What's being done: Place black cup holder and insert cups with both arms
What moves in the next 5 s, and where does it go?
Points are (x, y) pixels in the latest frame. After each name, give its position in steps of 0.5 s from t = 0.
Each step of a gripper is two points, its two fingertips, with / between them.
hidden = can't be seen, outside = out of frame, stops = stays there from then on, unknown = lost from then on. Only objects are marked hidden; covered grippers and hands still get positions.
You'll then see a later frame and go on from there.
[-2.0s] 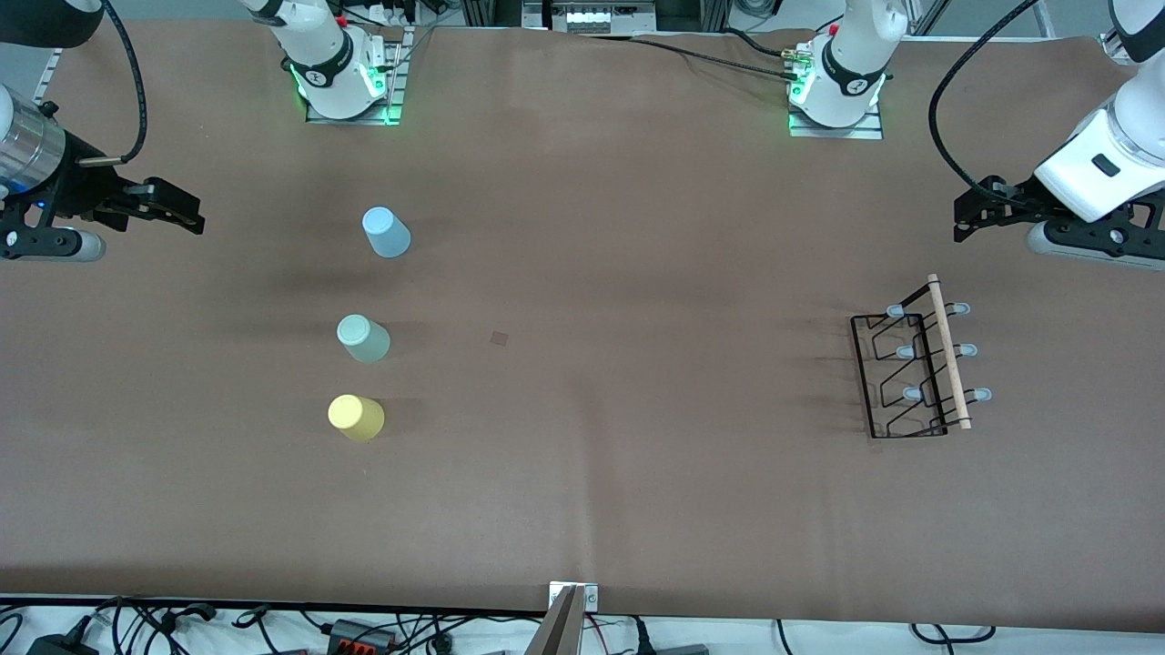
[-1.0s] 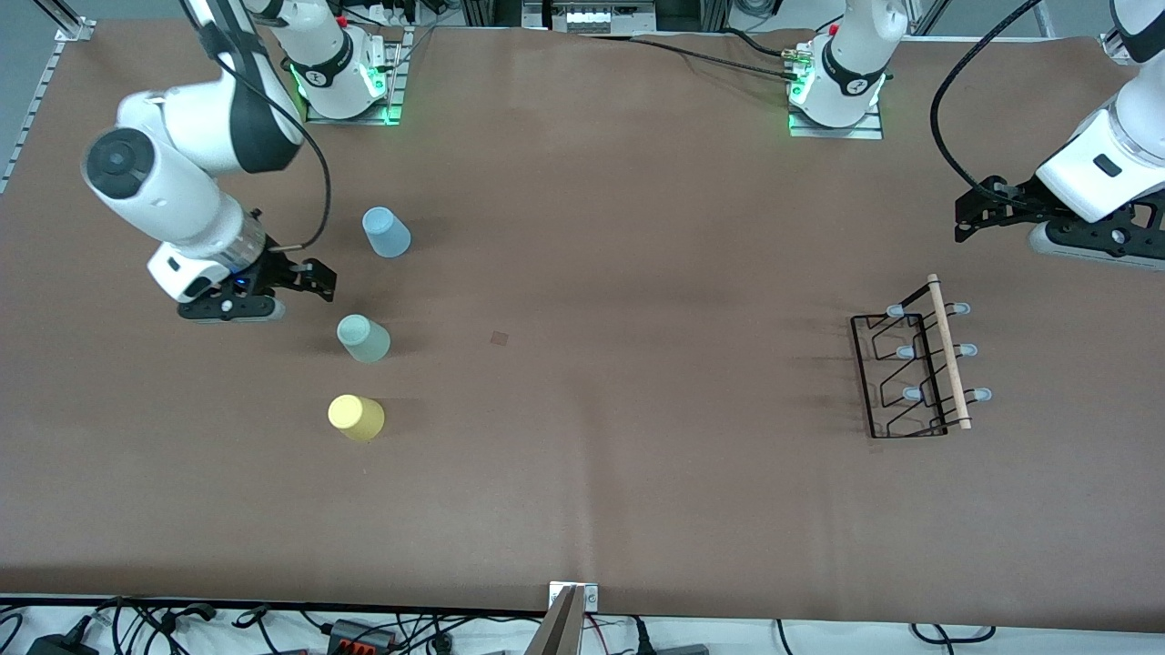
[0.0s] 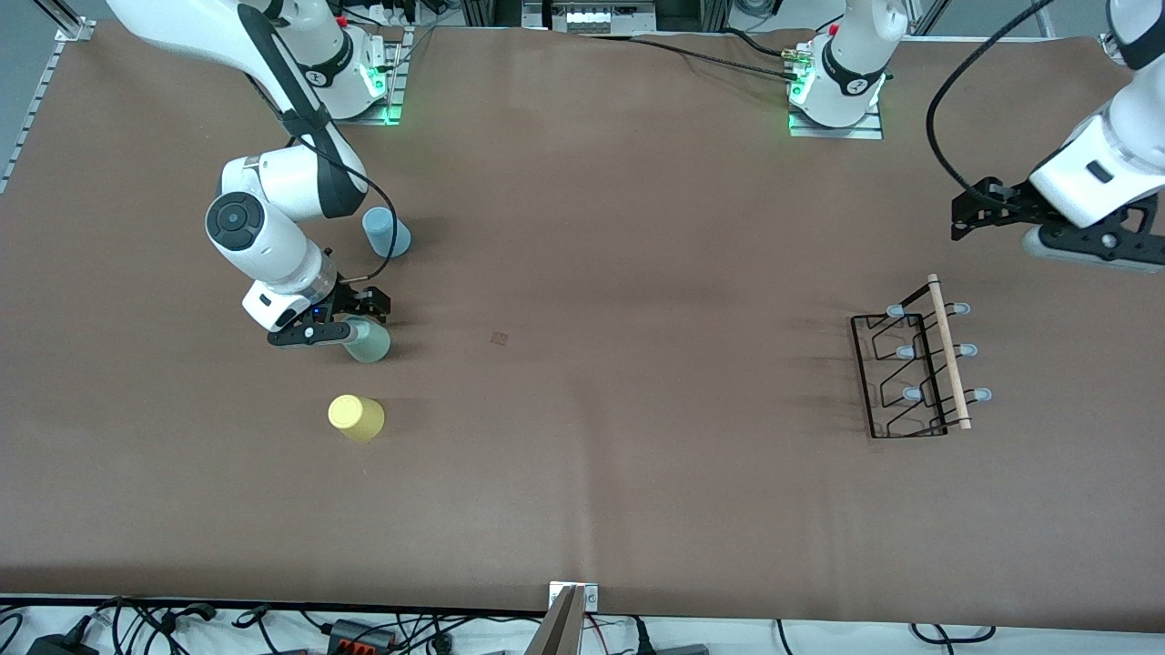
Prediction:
black wire cup holder with wooden handle: (916, 364) (916, 364) (916, 364) (908, 363) (876, 360) (778, 341) (658, 313) (612, 313) stops
pale green cup: (362, 337) (352, 335) (341, 334) (328, 326) (307, 298) (298, 286) (298, 286) (299, 284) (301, 282) (306, 278) (316, 274)
robot's left gripper: (956, 236)/(1029, 246) (955, 275)/(1019, 280) (938, 338)/(992, 341) (937, 342)/(955, 343) (928, 339)/(937, 340) (791, 306)/(801, 307) (644, 269)/(654, 270) (603, 276)/(612, 276) (602, 279)/(615, 280) (648, 297)/(699, 296) (810, 305)/(878, 310)
robot's right gripper: (332, 324)/(380, 319) (334, 329)/(381, 325) (339, 335)/(372, 332) (293, 312)/(332, 309) (264, 271)/(307, 268) (268, 271)/(310, 268) (268, 271)/(310, 268) (268, 270)/(310, 266) (268, 267)/(310, 263) (275, 264)/(316, 261) (285, 261)/(325, 259)

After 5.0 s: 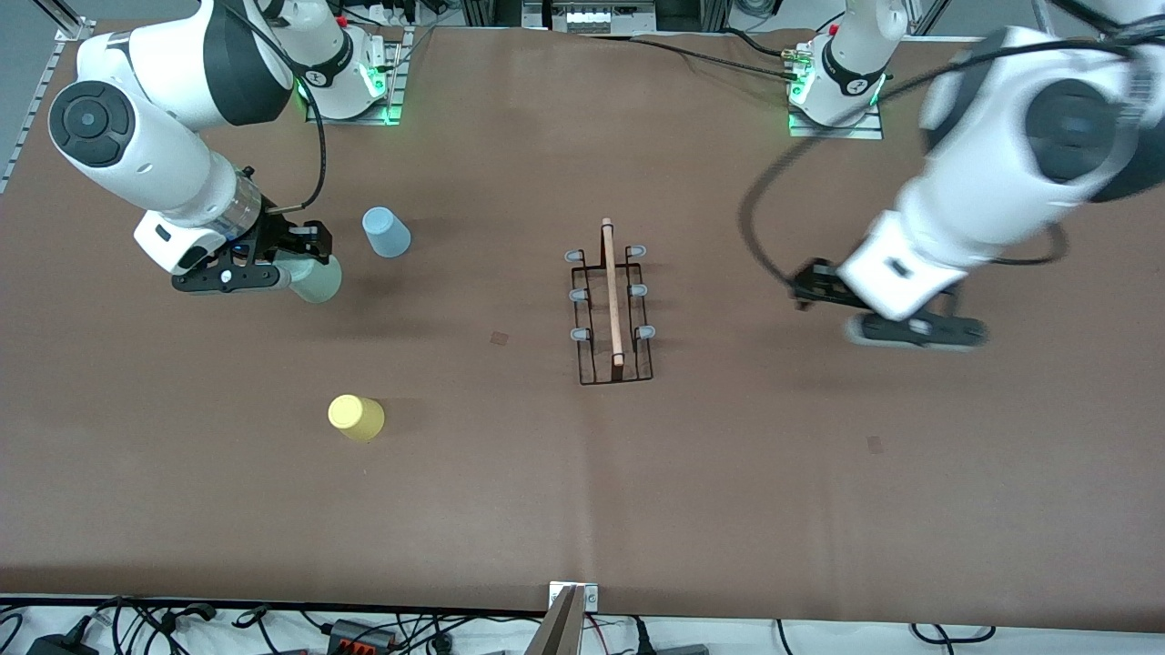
pale green cup: (313, 275) (410, 246) (487, 242) (558, 240) (571, 255) (576, 271) stops
robot's left gripper: (805, 304)/(874, 309) (898, 312)/(967, 323) (967, 296)/(1039, 307) (999, 269)/(1076, 277) (987, 252)/(1061, 260) (983, 252)/(1057, 260) (976, 251)/(1049, 261) (974, 251)/(1047, 261) (972, 251)/(1046, 261) (970, 248)/(1043, 258) (950, 245)/(1023, 259)
robot's right gripper: (284, 261)/(324, 259) (386, 226)/(425, 233) (497, 207)/(533, 220) (542, 221)/(577, 233) (560, 234)/(593, 244) (551, 239)/(599, 255) (419, 264)/(474, 282) (165, 265)/(219, 288) (94, 231)/(159, 250) (125, 267)/(185, 285) (207, 340)/(261, 353)

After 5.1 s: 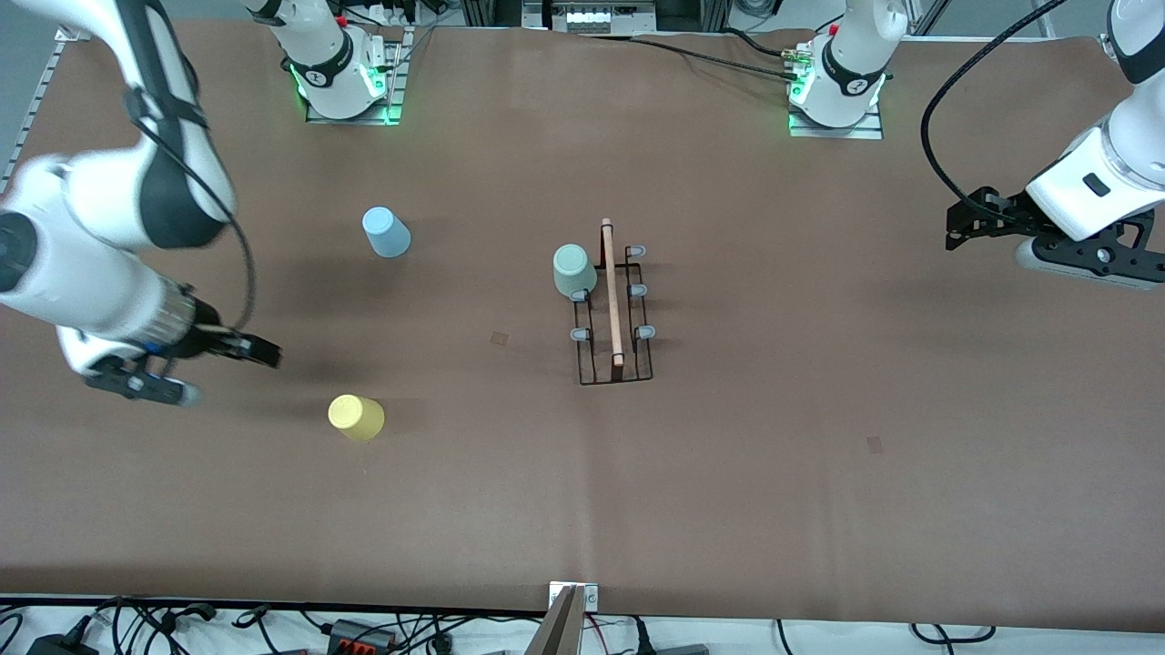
yellow cup: (357, 417) (357, 417) (357, 416) (358, 404) (358, 392) (393, 378) (473, 360) (554, 342) (580, 339) stops
robot's right gripper: (218, 349)/(273, 361) (288, 401)/(338, 407) (316, 412)/(365, 414) (331, 413)/(370, 414) (326, 405)/(362, 405) (360, 360)/(400, 363) (486, 322)/(524, 334) (543, 323)/(581, 335) (560, 328)/(597, 338) (543, 333)/(596, 346) (303, 347)/(360, 373)

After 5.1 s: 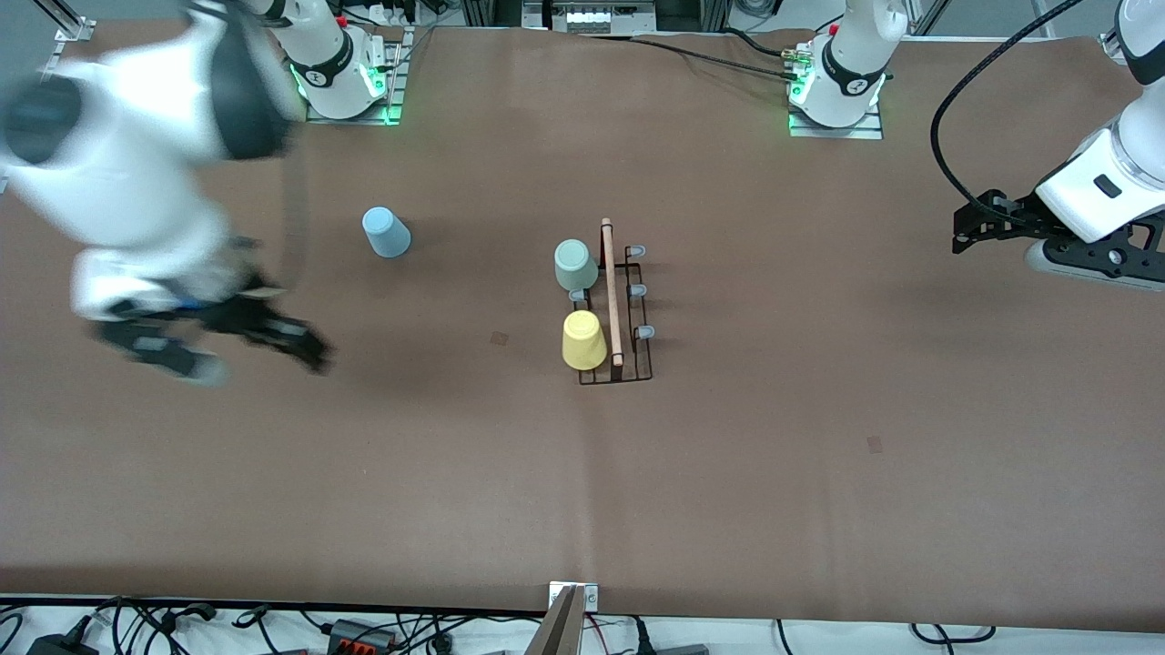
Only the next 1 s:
robot's right gripper: (267, 344)/(324, 369) (75, 279)/(145, 292) (93, 271)/(165, 274)

